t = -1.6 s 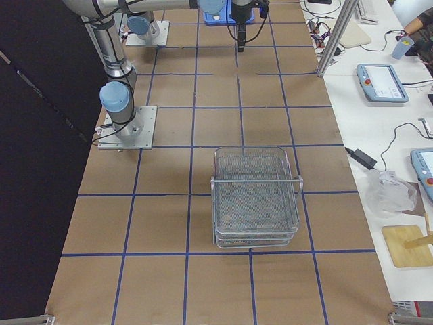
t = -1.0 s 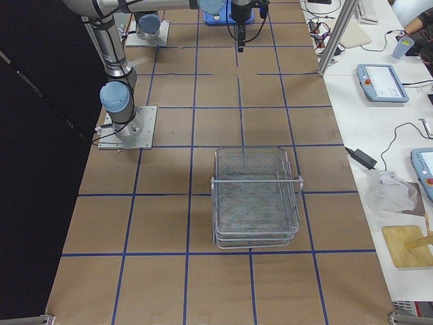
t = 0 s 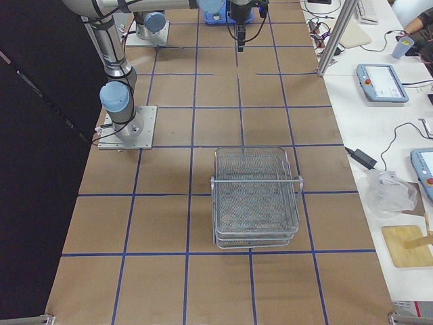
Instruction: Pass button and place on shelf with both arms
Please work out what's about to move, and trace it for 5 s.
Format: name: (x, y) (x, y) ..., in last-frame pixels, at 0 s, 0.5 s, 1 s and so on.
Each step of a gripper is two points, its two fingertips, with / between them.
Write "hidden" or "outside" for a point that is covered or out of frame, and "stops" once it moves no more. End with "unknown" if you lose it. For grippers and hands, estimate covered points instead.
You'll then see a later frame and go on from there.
red push button: hidden hidden hidden hidden (254, 14) hidden hidden (238, 26) (237, 22) (235, 19) (233, 19)
robot's left gripper: (236, 9)/(231, 15) (234, 14)/(229, 19) (236, 14)/(233, 16) (248, 10)/(243, 11) (253, 19)/(246, 19) (250, 31)/(242, 31) (246, 33)/(237, 32) (244, 30)/(235, 29) (242, 27)/(233, 27) (240, 23)/(231, 23) (236, 22)/(227, 22)
robot's right gripper: (239, 38)/(240, 51) (239, 38)/(240, 52) (239, 38)/(240, 52) (239, 38)/(240, 52) (233, 38)/(238, 52) (224, 33)/(236, 47) (222, 28)/(240, 39) (220, 22)/(242, 25) (220, 16)/(241, 18) (221, 14)/(242, 15) (221, 13)/(243, 14)

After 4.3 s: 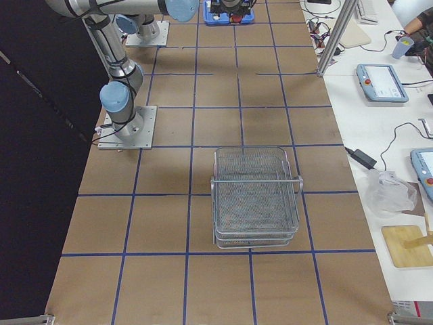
red push button: (235, 19) (233, 19) (231, 18) (229, 18) (230, 19) (231, 22) (236, 47) (242, 77) (252, 125) (254, 141) (255, 157)
robot's left gripper: (241, 24)/(232, 24) (237, 23)/(228, 22) (236, 22)/(226, 21) (234, 24)/(225, 23) (234, 23)/(224, 23) (240, 19)/(220, 18) (252, 10)/(232, 9) (257, 0)/(241, 2) outside outside outside
robot's right gripper: (221, 15)/(242, 16) (221, 13)/(243, 14) (221, 13)/(242, 15) (227, 15)/(237, 15) (227, 15)/(237, 16) (227, 16)/(237, 16) (228, 31)/(238, 32) (241, 79)/(251, 79) (249, 128)/(260, 128) (250, 149)/(261, 148) (251, 157)/(268, 157)

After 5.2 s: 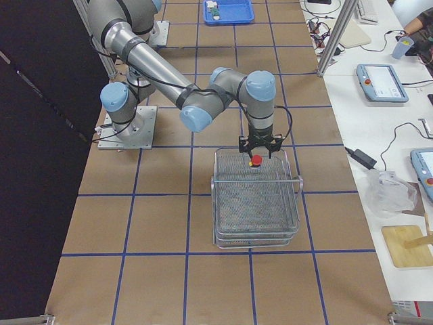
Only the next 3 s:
robot's right gripper: (251, 158)/(268, 158) (241, 138)/(259, 140) (219, 87)/(237, 95) (220, 50)/(235, 60) (235, 38)/(243, 51) (236, 37)/(240, 50) (230, 41)/(234, 53)

